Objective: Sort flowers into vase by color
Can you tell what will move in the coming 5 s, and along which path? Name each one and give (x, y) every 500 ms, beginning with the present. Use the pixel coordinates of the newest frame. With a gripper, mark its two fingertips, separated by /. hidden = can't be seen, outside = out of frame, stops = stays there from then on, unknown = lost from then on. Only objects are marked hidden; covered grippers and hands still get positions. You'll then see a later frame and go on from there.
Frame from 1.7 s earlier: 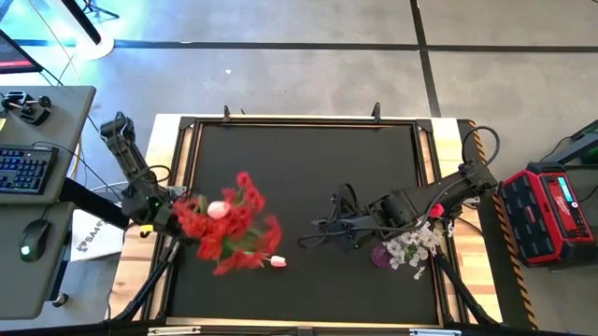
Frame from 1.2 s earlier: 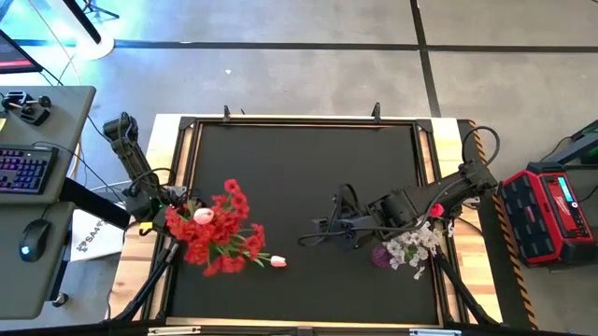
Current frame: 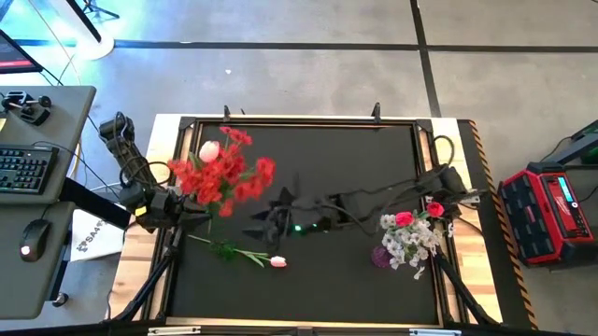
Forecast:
red poppy bunch: (229, 183) (240, 177) (251, 170) (255, 171) (254, 176) (253, 181) (241, 193) (221, 209) (207, 207) (202, 202) (206, 198)
orange-red flower bunch: (199, 189) (213, 184) (228, 179) (233, 181) (232, 188) (231, 195) (217, 207) (195, 221) (183, 220) (180, 216) (187, 214)
pink tulip: (210, 177) (223, 172) (236, 166) (241, 168) (242, 176) (242, 184) (227, 195) (201, 210) (188, 208) (185, 204) (191, 202)
left gripper: (211, 218)/(211, 215) (224, 214)/(223, 210) (236, 209)/(235, 205) (245, 210)/(243, 205) (252, 215)/(251, 210) (259, 220)/(258, 215) (244, 225)/(244, 219) (214, 229)/(215, 224) (202, 228)/(204, 223) (200, 226)/(202, 221) (205, 222)/(206, 218)
right gripper: (242, 232)/(250, 216) (242, 218)/(248, 203) (243, 204)/(245, 191) (245, 201)/(245, 189) (249, 205)/(247, 193) (253, 209)/(250, 198) (259, 208)/(255, 199) (266, 203)/(264, 199) (269, 198)/(267, 194) (272, 196)/(270, 193) (275, 202)/(273, 198)

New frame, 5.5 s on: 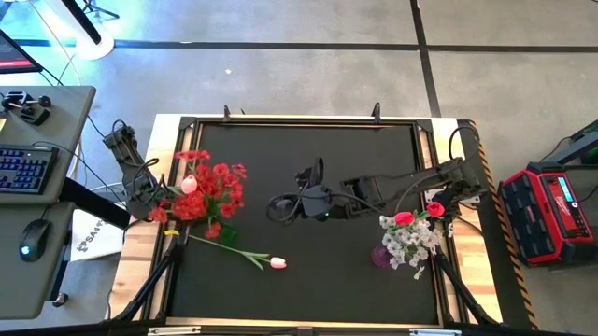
red poppy bunch: (211, 194) (216, 194) (221, 194) (226, 194) (228, 193) (229, 189) (230, 185) (229, 188) (229, 189) (231, 186) (232, 183)
orange-red flower bunch: (193, 211) (197, 211) (201, 211) (205, 211) (206, 209) (208, 205) (211, 203) (209, 206) stops
pink tulip: (198, 200) (202, 201) (206, 202) (209, 203) (209, 202) (210, 200) (211, 198) (210, 202) (208, 203) stops
left gripper: (210, 219)/(210, 215) (212, 218)/(212, 213) (214, 217)/(214, 212) (216, 216)/(216, 211) (216, 215)/(216, 210) (218, 213)/(218, 209) (219, 213)/(219, 208) (219, 214)/(219, 210) (214, 212)/(214, 206) (209, 211)/(210, 198) (203, 211)/(207, 191)
right gripper: (278, 207)/(277, 203) (273, 213)/(272, 208) (268, 218)/(267, 213) (261, 227)/(260, 221) (244, 239)/(243, 225) (230, 228)/(229, 211) (224, 220)/(225, 203) (223, 219)/(224, 204) (225, 219)/(225, 212) (228, 221)/(227, 215) (232, 222)/(230, 217)

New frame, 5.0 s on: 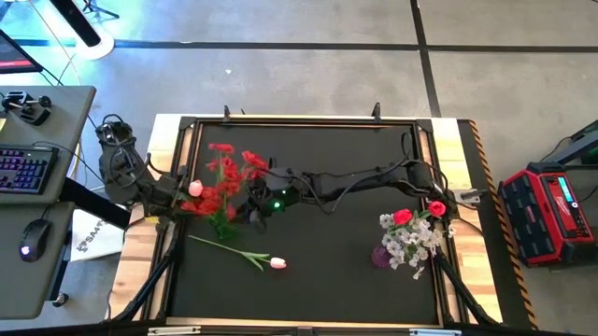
green glass vase: (224, 229) (224, 229) (224, 229) (224, 229) (224, 229) (222, 225) (218, 213) (217, 208) (217, 203) stops
red poppy bunch: (233, 182) (227, 190) (224, 190) (222, 190) (221, 189) (213, 179) (197, 163) (198, 160) (199, 156) stops
orange-red flower bunch: (207, 207) (196, 208) (197, 213) stops
pink tulip: (206, 203) (196, 195) (195, 192) (195, 192) (197, 192) (203, 182) (208, 165) (209, 164) stops
left gripper: (204, 211)/(207, 191) (191, 214)/(195, 184) (186, 186)/(191, 163) (185, 185)/(190, 163) (194, 236)/(200, 208) (201, 264)/(210, 239) (200, 261)/(208, 237) (200, 242)/(202, 219) (200, 222)/(195, 202) (203, 205)/(192, 189) (213, 194)/(197, 186)
right gripper: (231, 222)/(229, 217) (245, 220)/(243, 217) (254, 230)/(252, 227) (266, 236)/(263, 234) (278, 222)/(276, 220) (281, 191)/(279, 189) (281, 186)/(279, 184) (273, 185)/(271, 182) (264, 183)/(263, 180) (263, 179)/(261, 177) (276, 171)/(274, 169)

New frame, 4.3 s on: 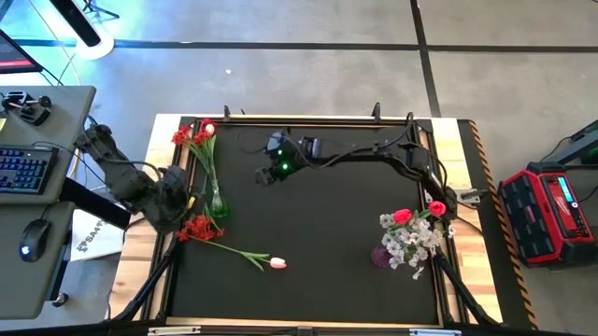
green glass vase: (217, 200) (217, 200) (217, 200) (217, 200) (217, 200) (221, 199) (230, 186) (228, 163) (233, 180) (239, 205) (239, 215)
red poppy bunch: (200, 154) (200, 154) (200, 154) (200, 154) (203, 153) (214, 147) (231, 136) (231, 107) (242, 127) (254, 158) (254, 181)
pink tulip: (211, 161) (211, 161) (211, 161) (211, 161) (211, 161) (221, 156) (237, 143) (240, 113) (249, 139) (257, 176) (247, 194)
left gripper: (200, 209)/(191, 190) (210, 198)/(196, 187) (219, 186)/(201, 183) (228, 176)/(205, 179) (225, 182)/(206, 184) (225, 185)/(218, 186) (235, 169)/(228, 169) (235, 150)/(228, 148) (240, 170)/(235, 165) (245, 196)/(243, 188) (243, 209)/(241, 201)
right gripper: (259, 182)/(257, 179) (271, 174)/(270, 172) (284, 166)/(282, 164) (296, 160)/(294, 158) (299, 158)/(297, 156) (303, 156)/(301, 154) (303, 155)/(301, 153) (301, 144)/(299, 142) (295, 149)/(293, 147) (289, 160)/(287, 157) (288, 170)/(286, 167)

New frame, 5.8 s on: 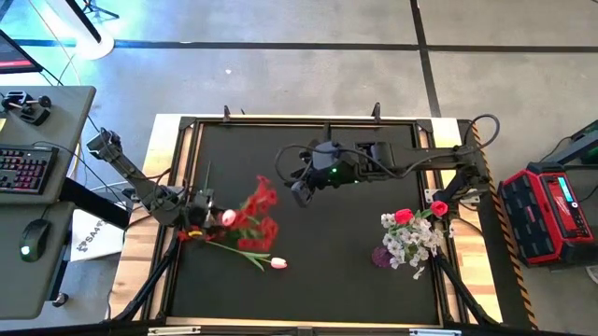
pink tulip: (243, 253) (243, 253) (243, 253) (243, 253) (243, 253) (244, 254) (246, 258) (246, 262) (232, 265) (220, 235) (207, 181)
left gripper: (238, 230)/(238, 221) (232, 233)/(233, 219) (226, 236)/(228, 216) (215, 244)/(220, 223) (211, 252)/(216, 234) (217, 255)/(220, 241) (221, 258)/(223, 250) (223, 261)/(224, 257) (212, 264)/(213, 261) (207, 238)/(208, 235) (210, 193)/(210, 191)
right gripper: (285, 186)/(283, 183) (288, 189)/(286, 186) (290, 191)/(288, 189) (297, 194)/(295, 191) (302, 194)/(300, 191) (303, 193)/(301, 191) (303, 194)/(301, 191) (302, 193)/(300, 190) (300, 188)/(298, 185) (298, 182)/(296, 179) (298, 177)/(296, 174)

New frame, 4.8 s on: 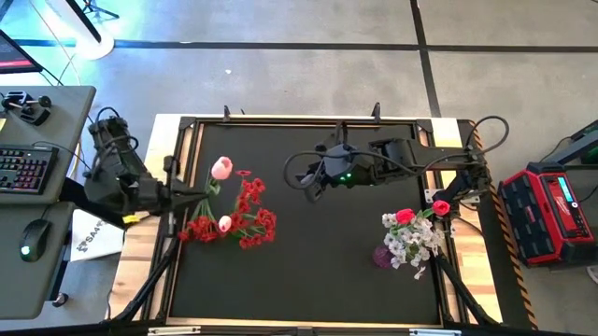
pink tulip: (213, 188) (198, 171) (211, 182) (221, 190) (222, 187) (225, 187) (227, 186) stops
left gripper: (209, 196)/(209, 193) (211, 189)/(210, 187) (219, 198)/(219, 195) (226, 204)/(225, 201) (227, 203)/(226, 200) (229, 202)/(228, 200) (229, 202)/(228, 199) (229, 202)/(228, 199) (228, 199)/(225, 188) (228, 196)/(225, 184) (236, 194)/(232, 188)
right gripper: (297, 177)/(295, 175) (298, 175)/(296, 173) (292, 177)/(297, 167) (278, 180)/(285, 164) (235, 185)/(234, 167) (223, 183)/(226, 170) (224, 180)/(225, 176) (224, 175)/(224, 173) stops

